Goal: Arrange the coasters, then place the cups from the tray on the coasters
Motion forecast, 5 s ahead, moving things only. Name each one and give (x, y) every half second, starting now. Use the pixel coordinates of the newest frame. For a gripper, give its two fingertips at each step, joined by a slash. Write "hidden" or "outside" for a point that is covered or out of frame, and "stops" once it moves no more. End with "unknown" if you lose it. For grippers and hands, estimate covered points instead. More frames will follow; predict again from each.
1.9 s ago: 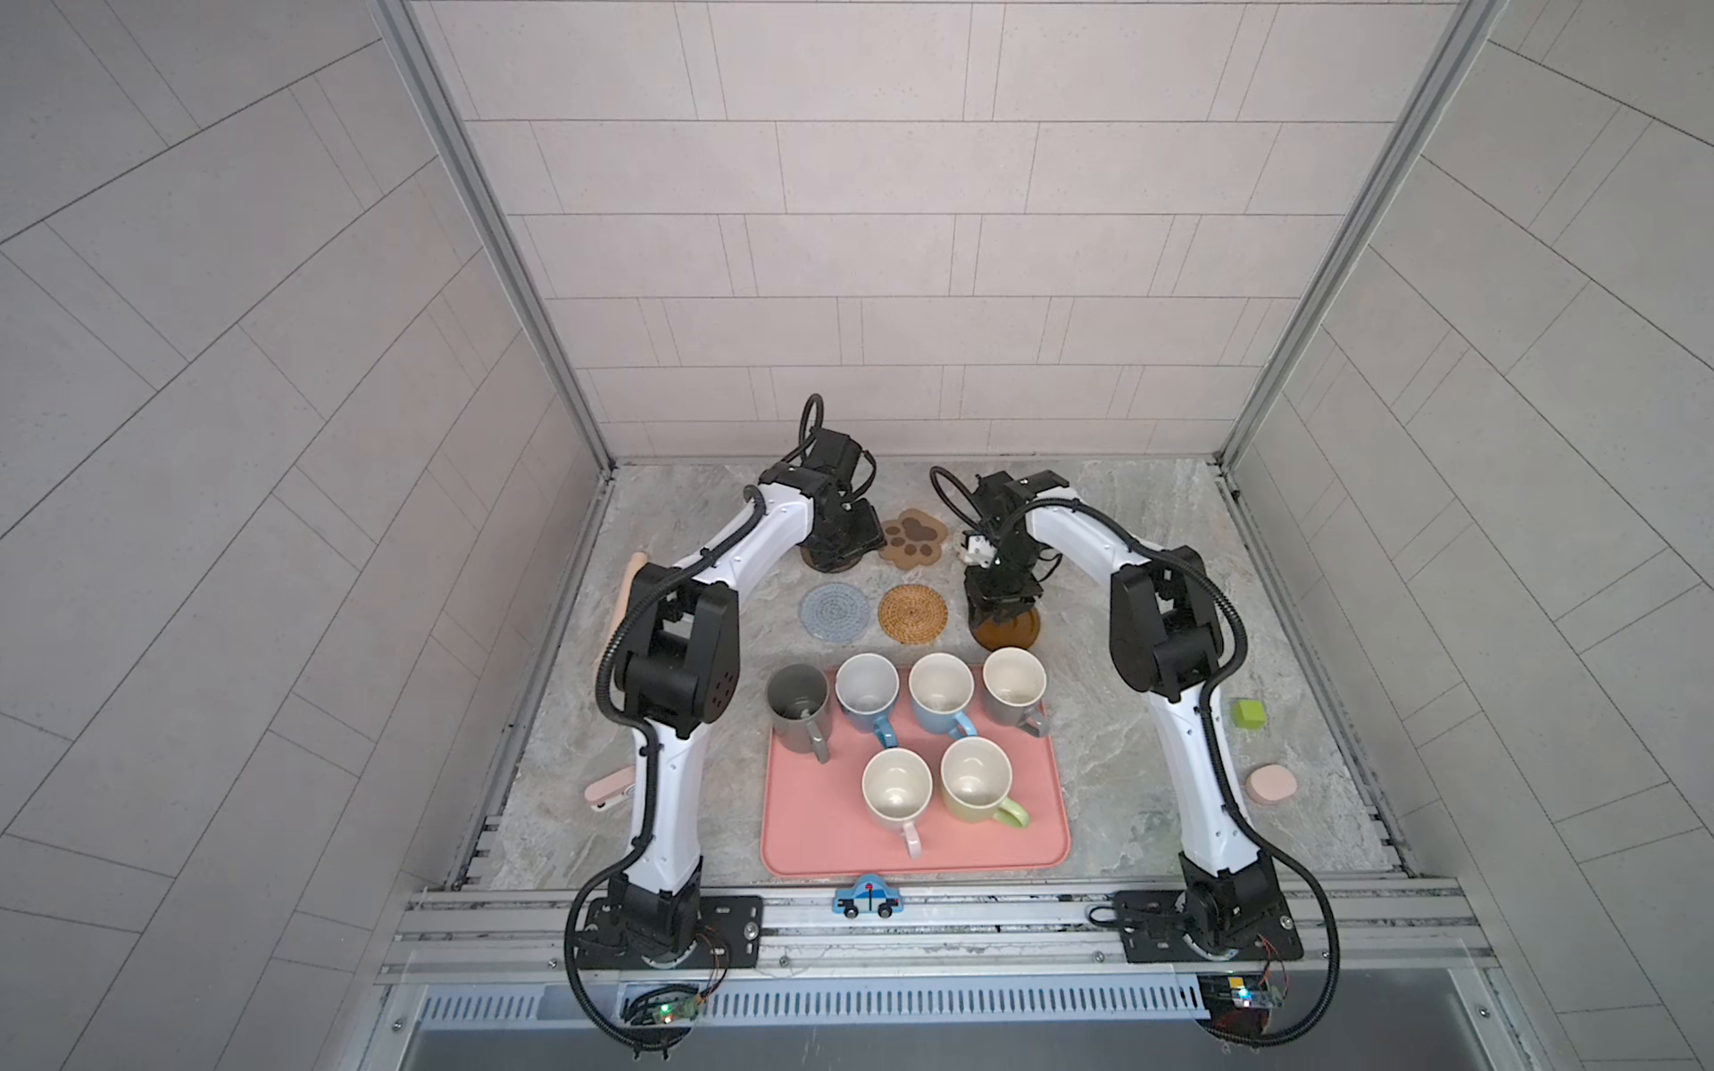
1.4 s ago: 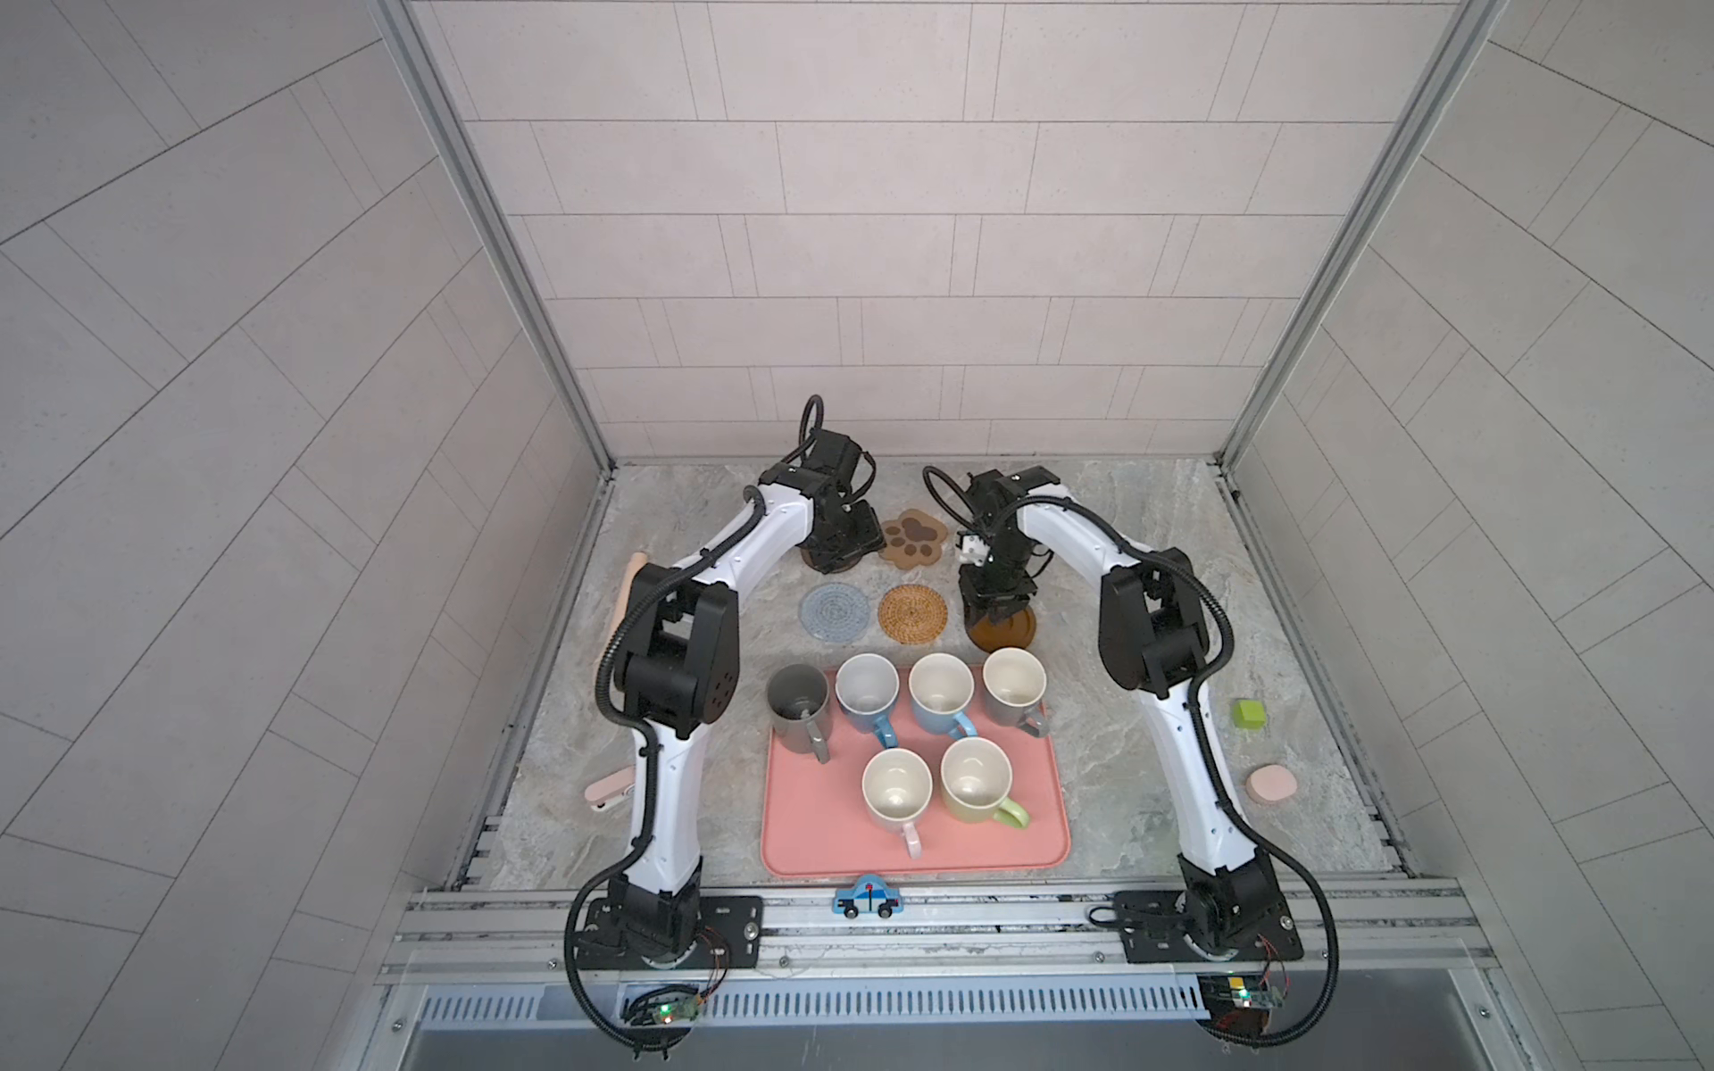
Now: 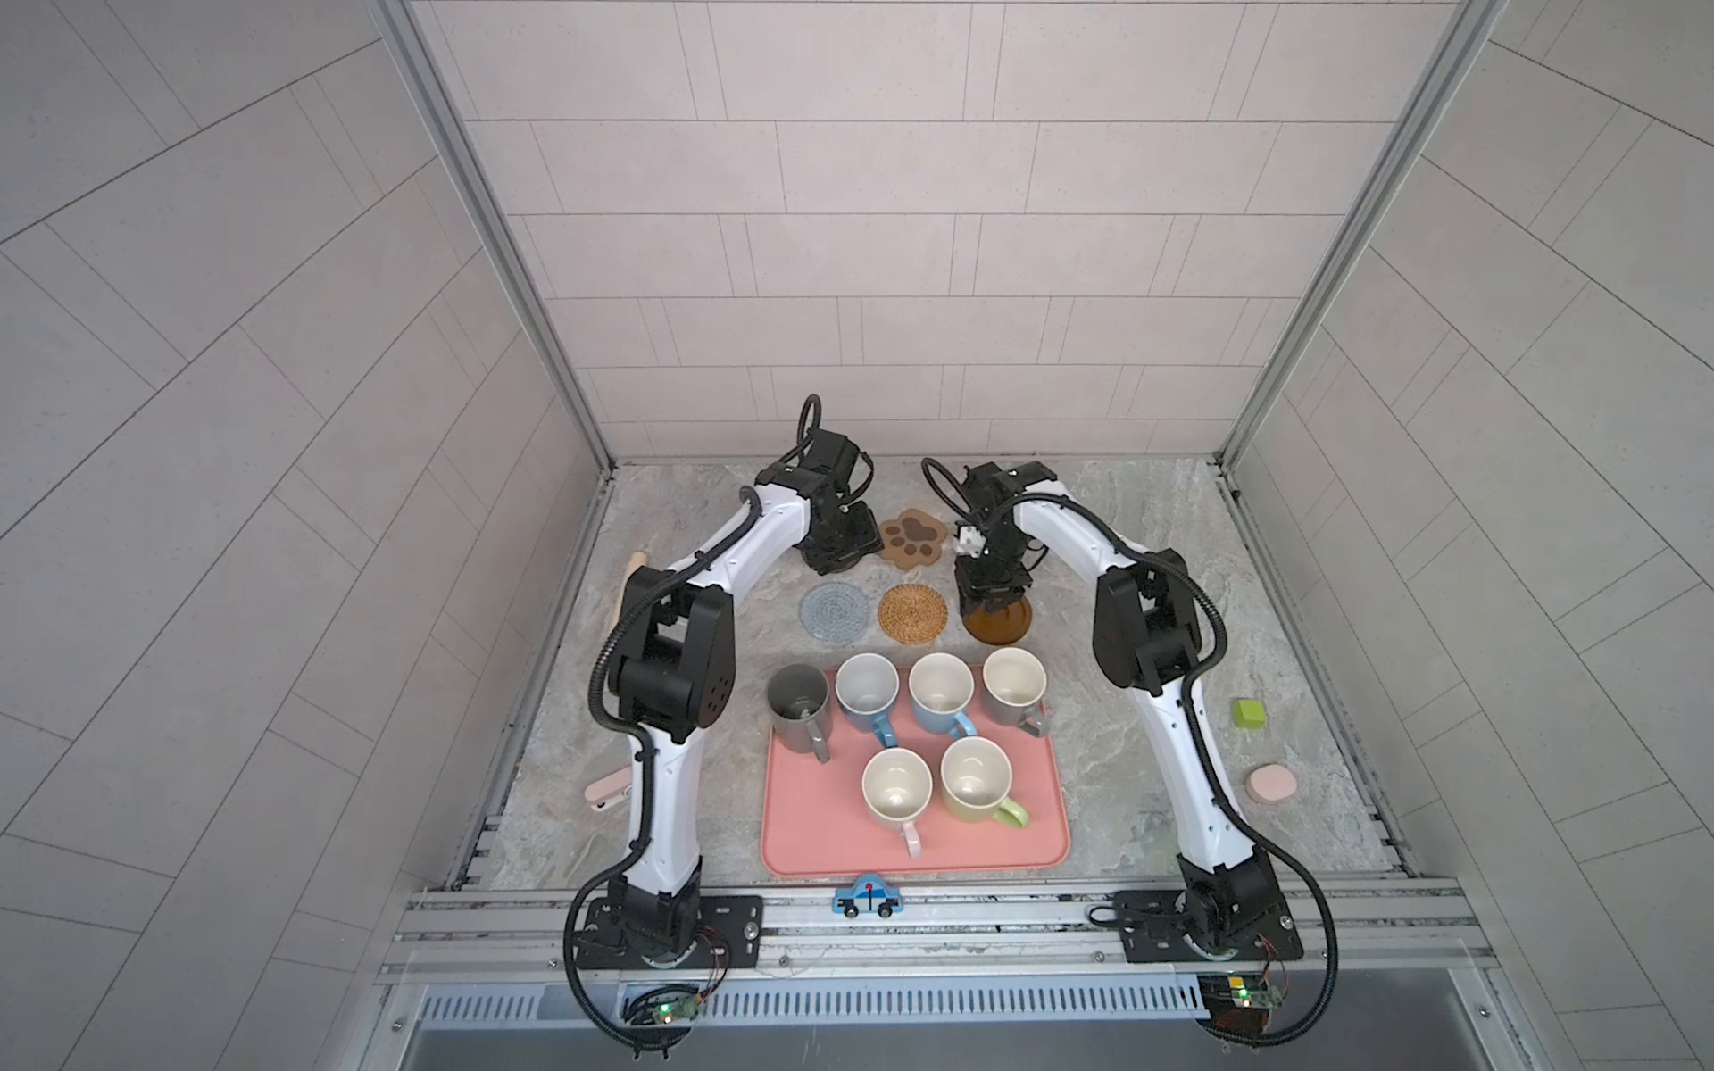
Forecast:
left gripper: (822, 565)/(838, 568) (822, 565)/(838, 568) (822, 565)/(838, 568) (822, 565)/(838, 568) (822, 565)/(838, 568) (822, 565)/(838, 568) (822, 565)/(838, 568) (822, 549)/(838, 552) (800, 531)/(816, 534) (780, 561)/(794, 568) (766, 585)/(779, 593)
right gripper: (977, 602)/(994, 602) (983, 594)/(999, 594) (1020, 578)/(1042, 578) (1020, 594)/(1039, 594) (1020, 608)/(1036, 608) (1018, 608)/(1034, 608) (1015, 602)/(1031, 602) (1023, 560)/(1047, 562) (1036, 542)/(1057, 547) (1041, 556)/(1058, 568) (1042, 581)/(1058, 596)

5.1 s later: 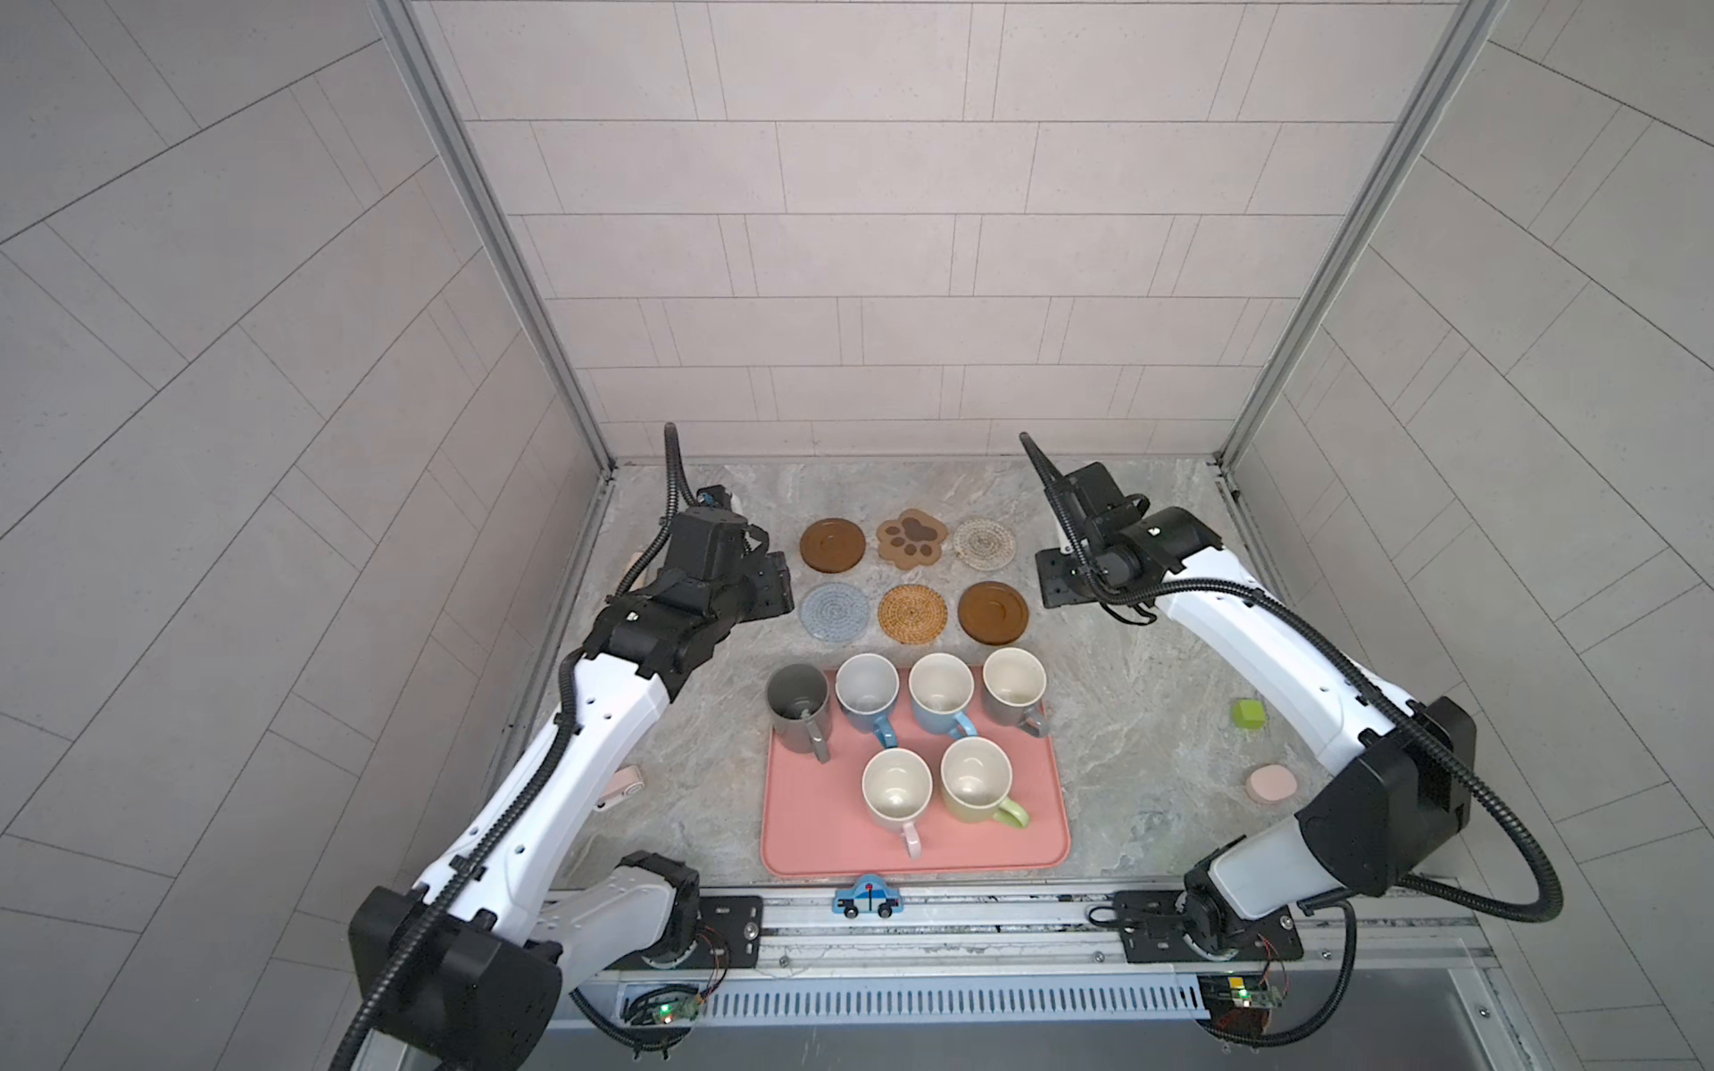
right gripper: (1042, 586)/(1058, 602) (1035, 614)/(1051, 633) (1046, 621)/(1062, 642) (1044, 657)/(1060, 677) (1033, 694)/(1052, 705) (1029, 710)/(1047, 706) (1019, 712)/(1038, 704) (1014, 712)/(1032, 704) stops

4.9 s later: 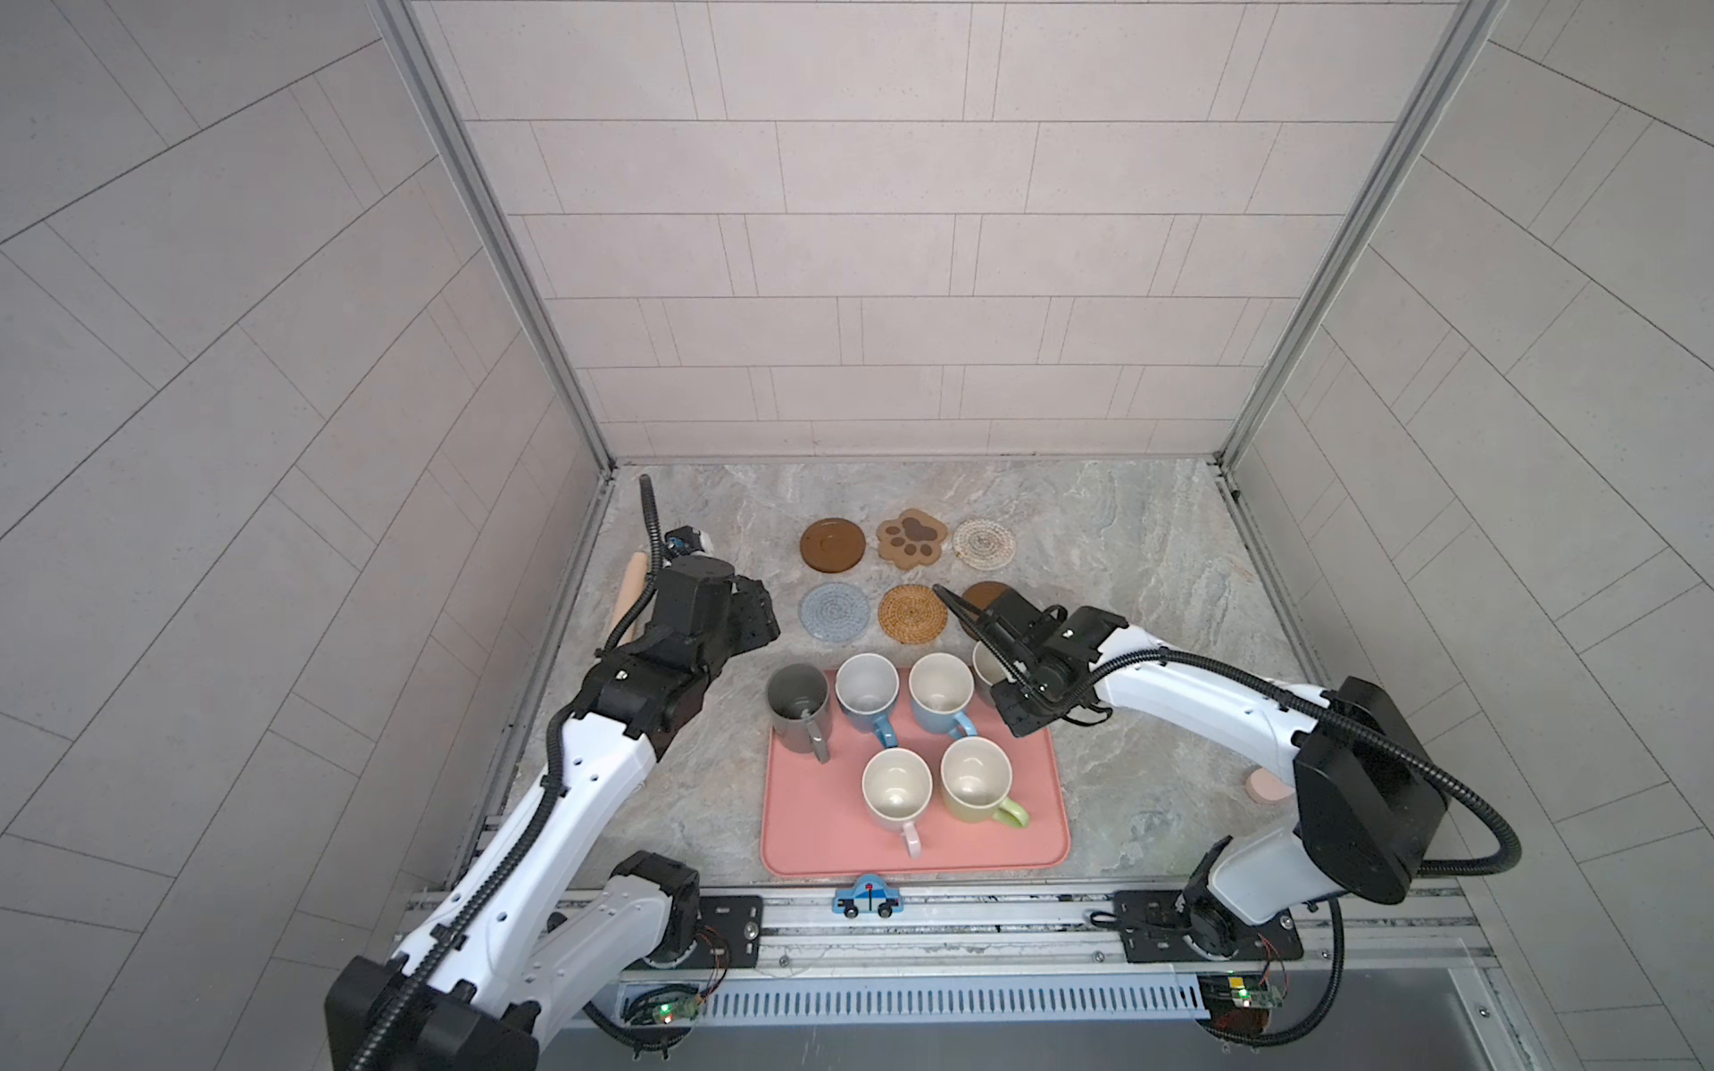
grey mug with cream interior: (1004, 672) (1004, 672) (1002, 668) (999, 648) (999, 615) (999, 579) (997, 553) (994, 538) (990, 527) stops
right gripper: (1010, 704)/(1023, 696) (1010, 704)/(1023, 696) (1008, 700)/(1021, 692) (1004, 681)/(1018, 673) (1005, 649)/(1018, 640) (1006, 610)/(1020, 602) (1005, 580)/(1018, 572) (1002, 562)/(1015, 554) (998, 550)/(1011, 541) stops

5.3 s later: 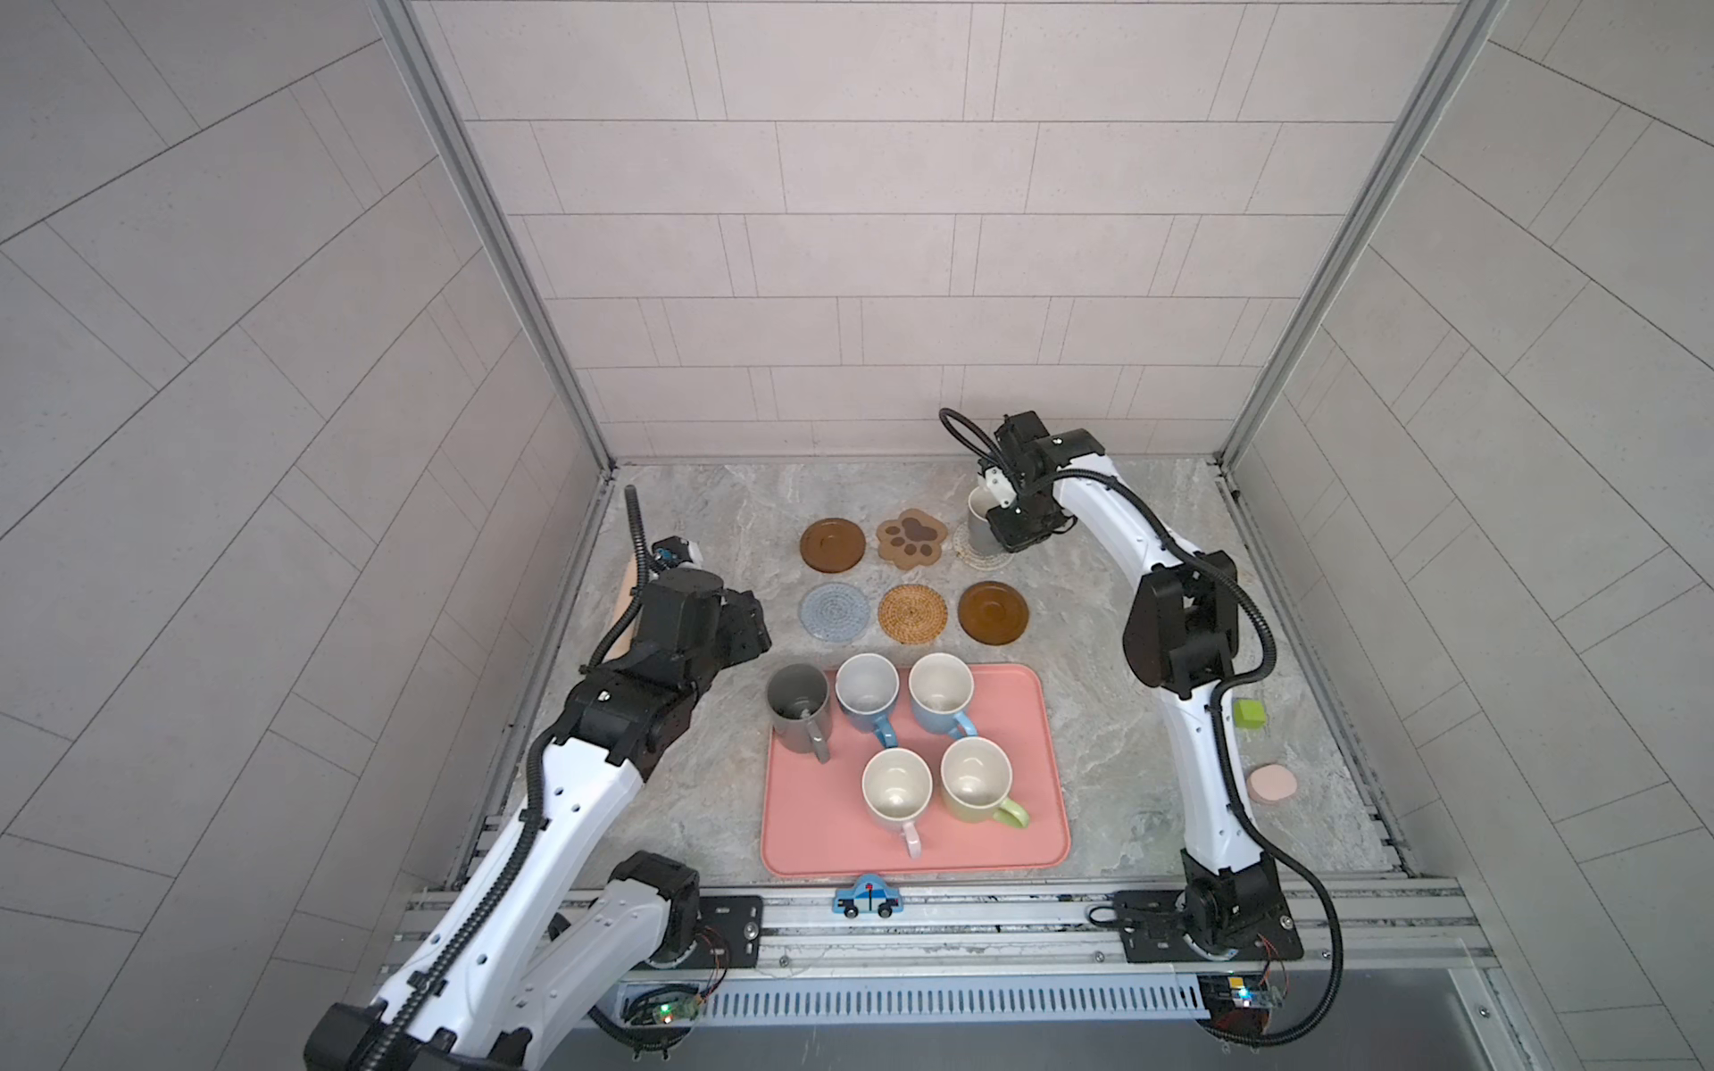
right gripper: (1002, 538)/(1015, 530) (999, 541)/(1012, 533) (999, 537)/(1012, 529) (998, 535)/(1011, 527) (996, 538)/(1010, 530) (996, 540)/(1014, 530) (1000, 537)/(1020, 526) (1006, 541)/(1028, 530) (1016, 583)/(1038, 572) (1005, 622)/(1027, 611) (981, 658)/(1002, 647)

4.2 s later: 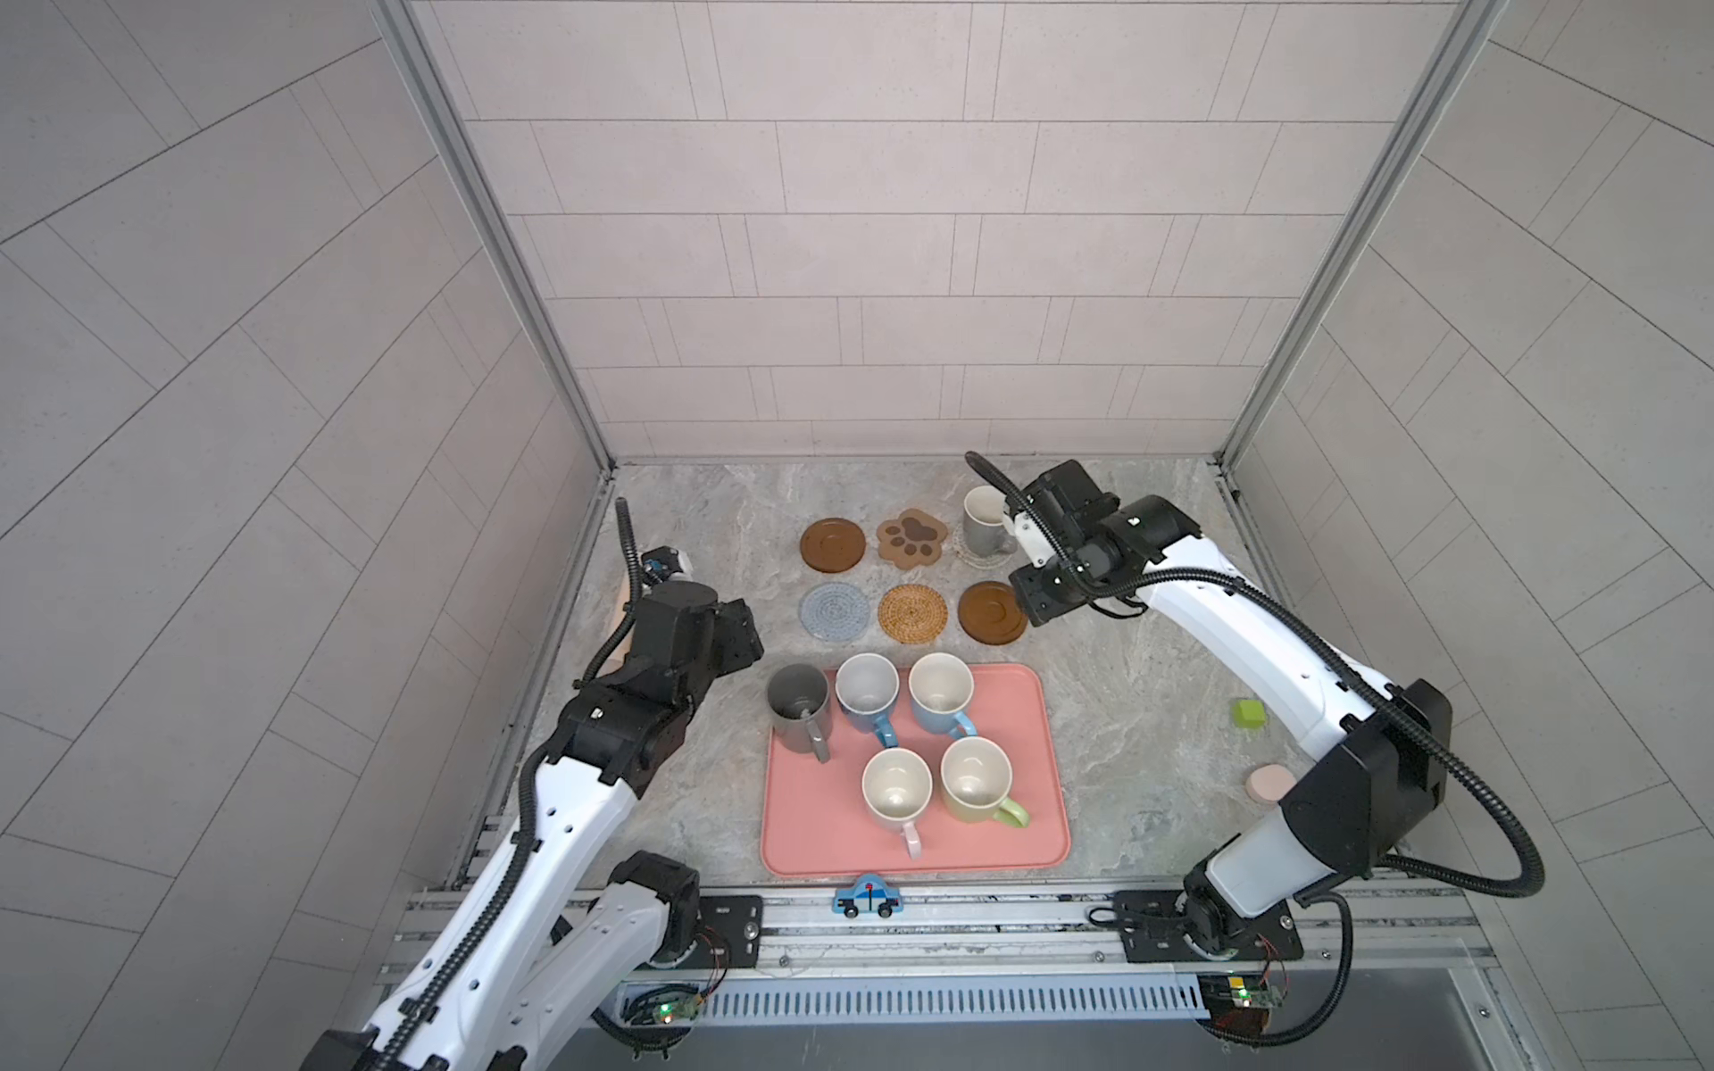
right gripper: (1020, 600)/(1042, 589) (995, 636)/(1017, 625) (971, 672)/(992, 662) (950, 703)/(972, 692) (948, 711)/(970, 700) stops

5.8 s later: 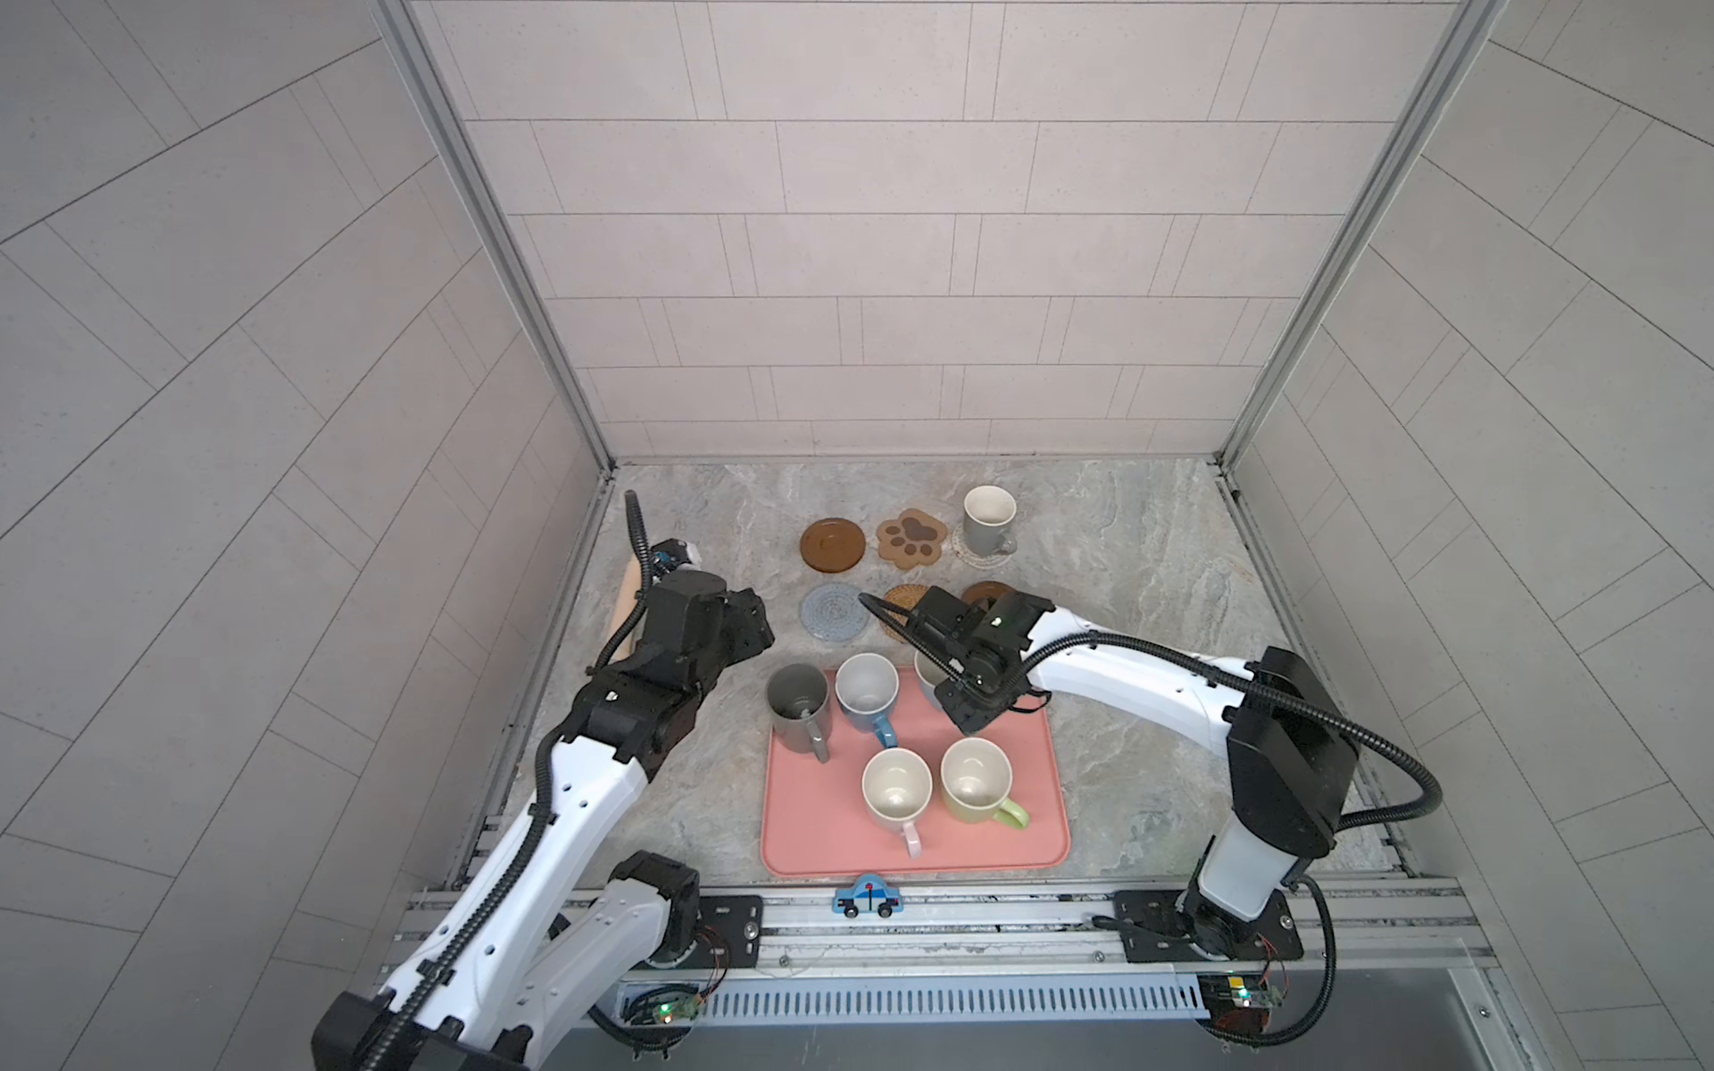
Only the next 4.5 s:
light blue mug with cream interior: (948, 672) (943, 655) (937, 634) (928, 608) (917, 574) (917, 546) (915, 533) (913, 523) stops
right gripper: (951, 707)/(964, 699) (948, 693)/(962, 685) (941, 670)/(954, 662) (931, 643)/(945, 635) (922, 604)/(936, 596) (923, 572)/(936, 564) (923, 557)/(936, 549) (921, 547)/(934, 539) stops

